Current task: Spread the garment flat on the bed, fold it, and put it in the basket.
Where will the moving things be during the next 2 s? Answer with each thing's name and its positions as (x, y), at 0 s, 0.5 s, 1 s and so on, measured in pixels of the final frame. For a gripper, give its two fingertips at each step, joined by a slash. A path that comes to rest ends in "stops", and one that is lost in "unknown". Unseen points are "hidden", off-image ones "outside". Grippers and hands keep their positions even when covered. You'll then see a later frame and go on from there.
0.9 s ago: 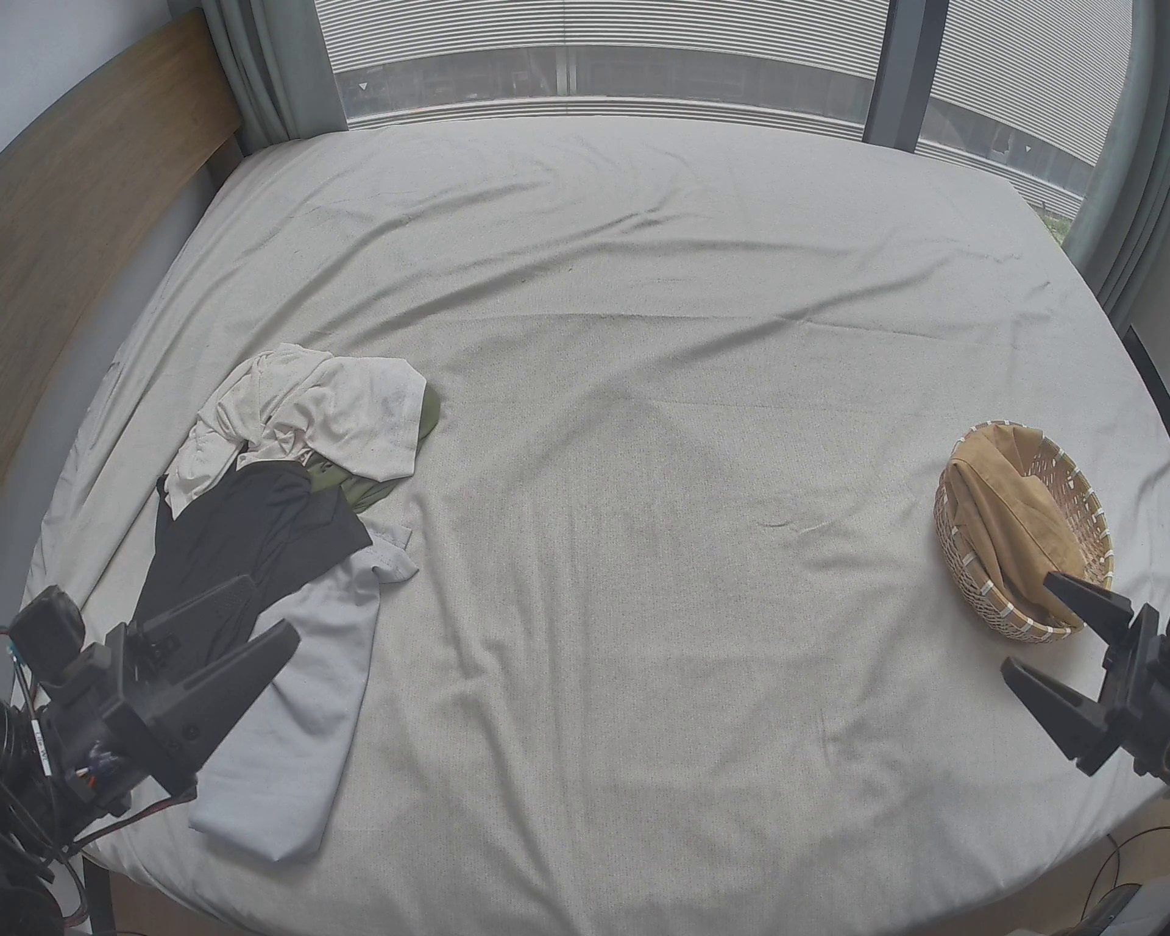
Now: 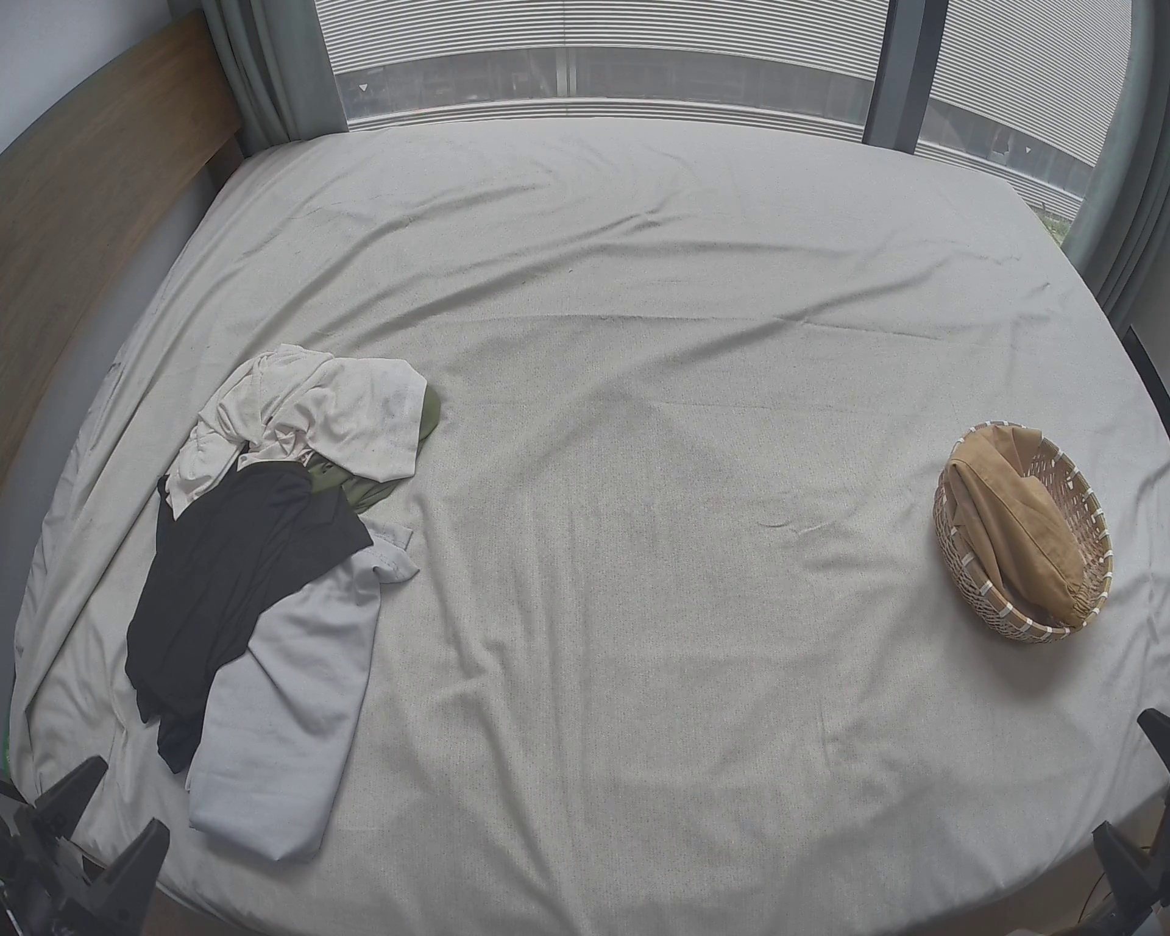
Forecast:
robot's left gripper: (101, 766)/(158, 830) (77, 778)/(148, 842) (35, 770)/(113, 807) (52, 783)/(133, 829) (51, 782)/(134, 830)
robot's right gripper: (1107, 818)/(1149, 710) (1098, 785)/(1157, 737) (1111, 774)/outside (1104, 780)/(1165, 738) (1100, 784)/(1162, 740)

